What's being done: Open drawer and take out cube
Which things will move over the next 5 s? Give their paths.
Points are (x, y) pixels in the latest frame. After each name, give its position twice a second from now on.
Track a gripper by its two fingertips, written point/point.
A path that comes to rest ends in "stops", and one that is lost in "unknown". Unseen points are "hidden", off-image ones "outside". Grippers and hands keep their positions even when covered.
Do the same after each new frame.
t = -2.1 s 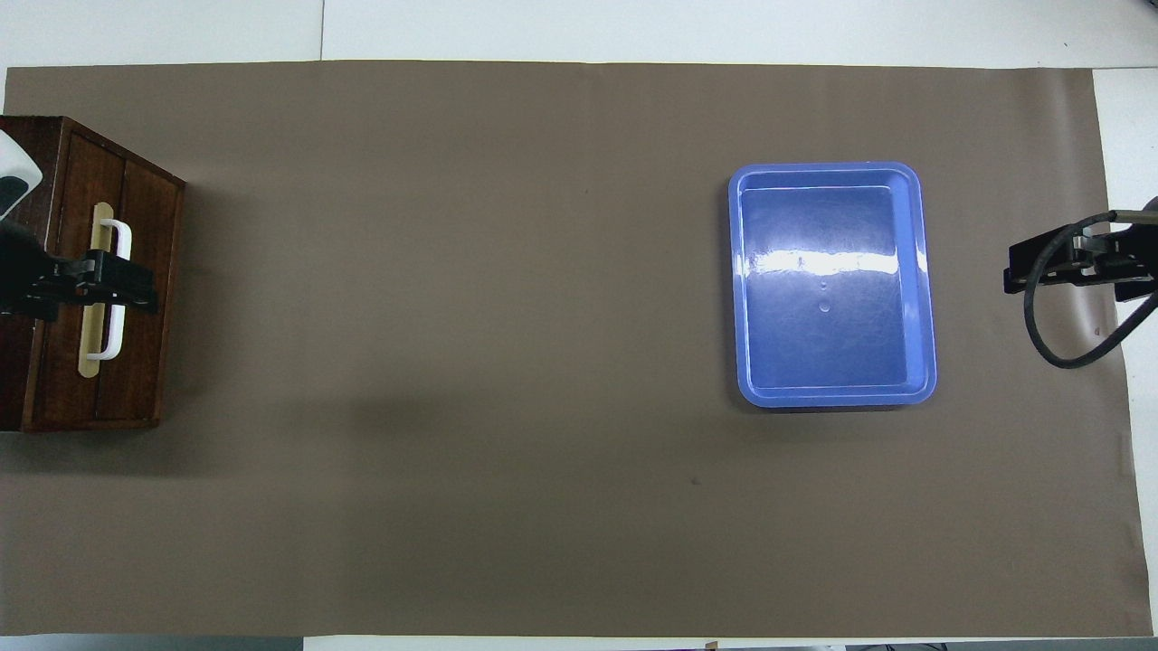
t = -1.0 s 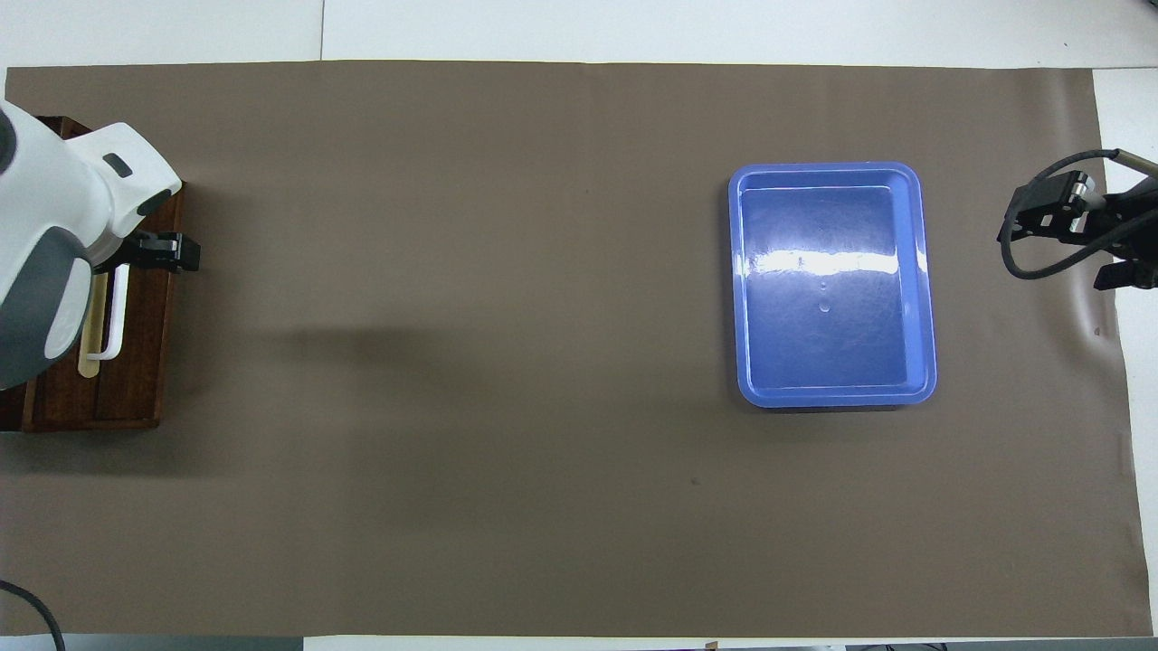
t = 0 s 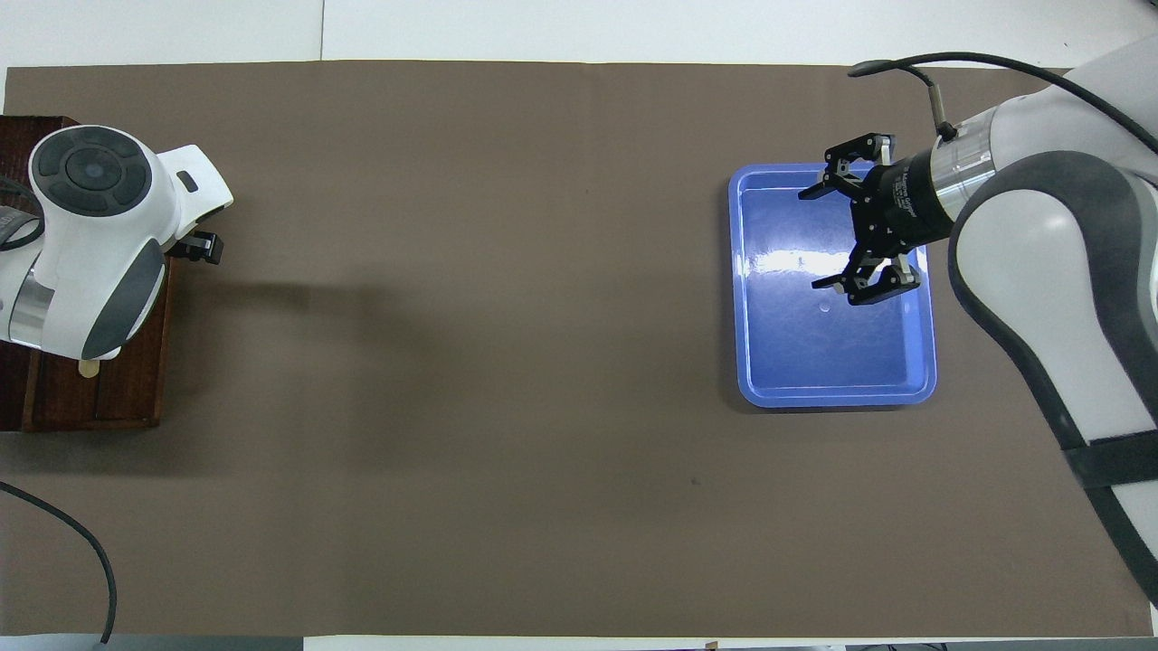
wooden drawer with white handle: (90, 284) (91, 284) (103, 281) (143, 277) stops
yellow cube: hidden hidden hidden hidden hidden (163, 268) (163, 268) (163, 268) (163, 268) (163, 268) (144, 252)
robot's left gripper: (186, 250)/(102, 232) (197, 257)/(115, 240) (237, 239)/(156, 236) (328, 229)/(253, 237) (337, 227)/(262, 239) (285, 195)/(205, 229) (134, 172)/(83, 242) (102, 193)/(100, 270) (127, 231)/(133, 304) (139, 239)/(148, 307) (136, 241)/(142, 283)
robot's right gripper: (769, 278)/(767, 199) (714, 289)/(706, 213) (669, 288)/(653, 215) (635, 295)/(616, 222) (669, 280)/(653, 205) (634, 265)/(623, 188) (605, 266)/(590, 193) (589, 273)/(571, 200) (595, 271)/(577, 198) stops

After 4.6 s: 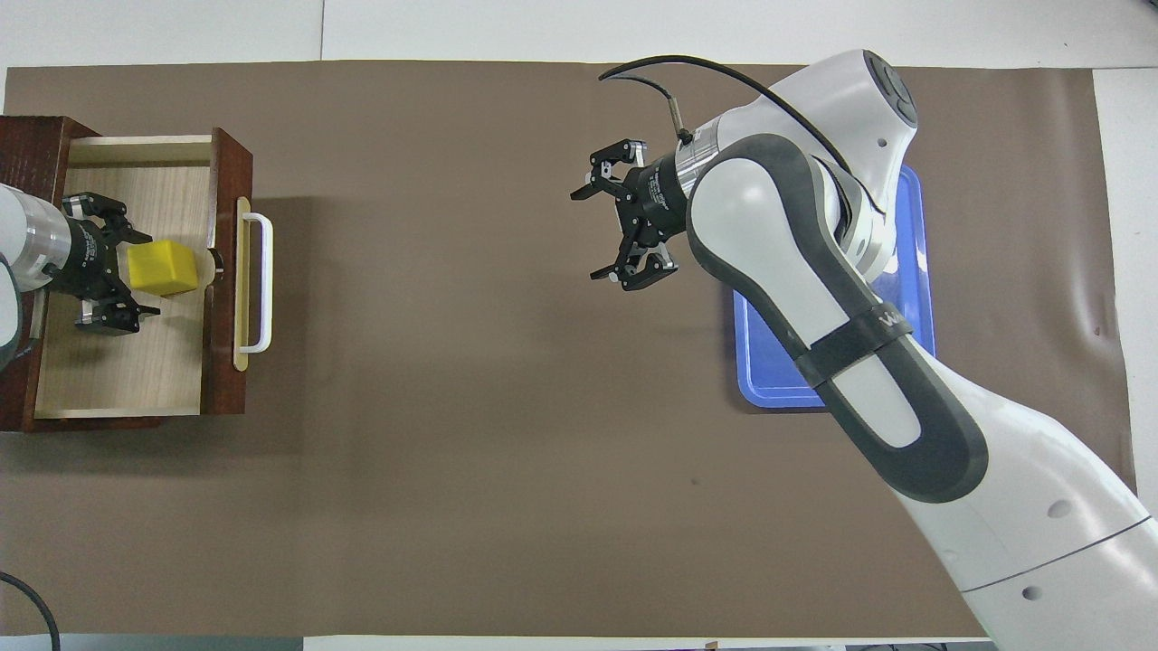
yellow cube: (163, 268) (138, 246) (203, 221) (337, 232) (384, 241) (430, 250) (454, 255) stops
robot's left gripper: (142, 246)/(149, 300) (124, 232)/(130, 275) (183, 205)/(187, 250) (313, 218)/(324, 262) (412, 244)/(421, 288) (425, 240)/(435, 284) stops
robot's right gripper: (596, 272)/(577, 200) (600, 271)/(582, 199) (601, 273)/(582, 202) (602, 273)/(583, 202) (602, 272)/(584, 201) (602, 273)/(583, 202) (570, 291)/(547, 220) (535, 308)/(508, 234) (529, 296)/(502, 222) (517, 291)/(489, 217) (506, 299)/(479, 225)

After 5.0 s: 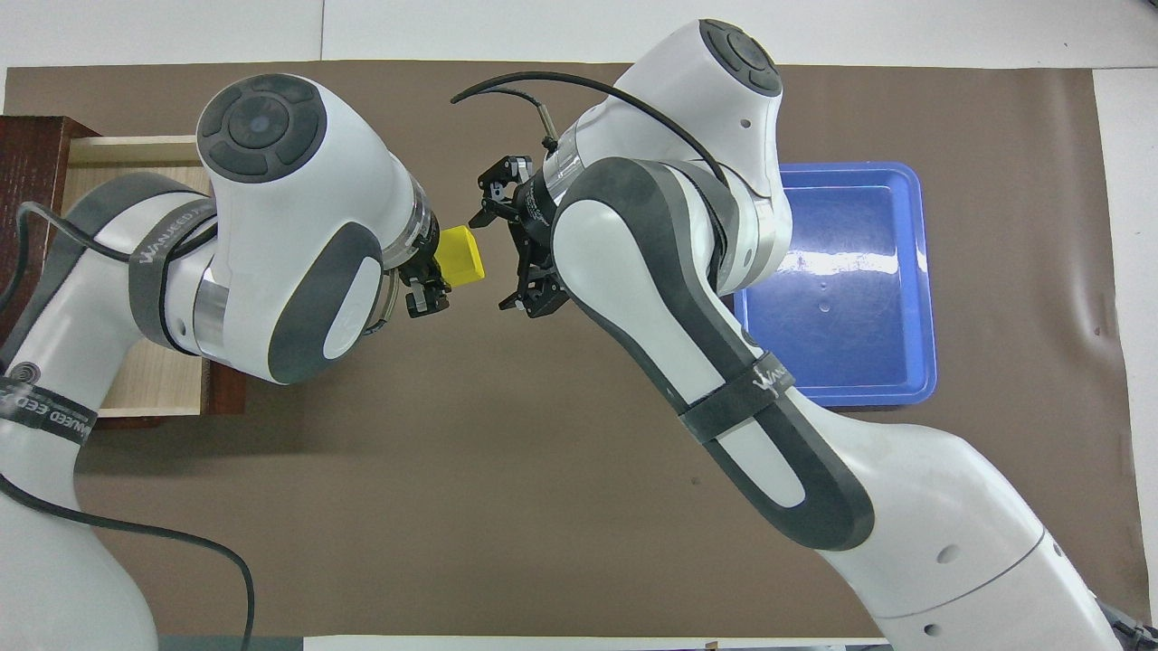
wooden drawer with white handle: (148, 277) (148, 277) (148, 277) (148, 277) (148, 277) (148, 277) (148, 277) (148, 277) (128, 278) (107, 280) (92, 283)
yellow cube: (456, 257) (459, 257) (460, 257) (466, 257) (467, 255) (464, 250) (511, 207) (711, 122) (793, 187) (823, 240) (816, 267)
robot's left gripper: (430, 242)/(440, 284) (432, 242)/(442, 285) (433, 242)/(443, 285) (437, 247)/(448, 289) (438, 245)/(448, 288) (416, 219)/(435, 293) (332, 197)/(352, 270) (261, 210)/(272, 282) (199, 206)/(201, 279) (108, 210)/(102, 284) (81, 216)/(69, 290)
robot's right gripper: (506, 299)/(479, 225) (495, 289)/(471, 216) (477, 301)/(452, 229) (470, 282)/(457, 238) (471, 280)/(457, 237) (476, 269)/(463, 225) (553, 195)/(544, 148) (733, 146)/(731, 101) (832, 206)/(833, 166) (820, 267)/(815, 228) (816, 289)/(810, 252)

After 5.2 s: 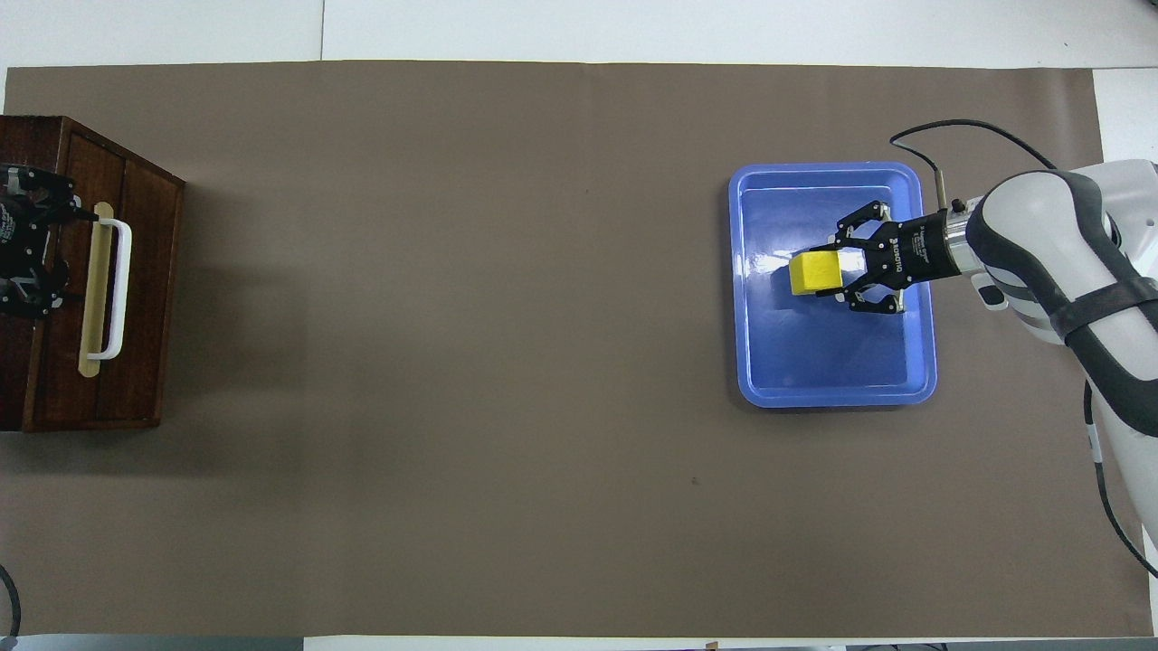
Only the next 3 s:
robot's left gripper: (86, 221)/(63, 295) (88, 249)/(22, 317) (115, 313)/(21, 351) (133, 340)/(35, 360) (148, 340)/(47, 355) (130, 339)/(30, 351) (128, 330)/(29, 340)
robot's right gripper: (820, 291)/(815, 254) (828, 295)/(822, 255) (843, 294)/(835, 231) (930, 315)/(887, 244) (1071, 340)/(980, 312) (1095, 323)/(999, 322) (1095, 322)/(998, 325)

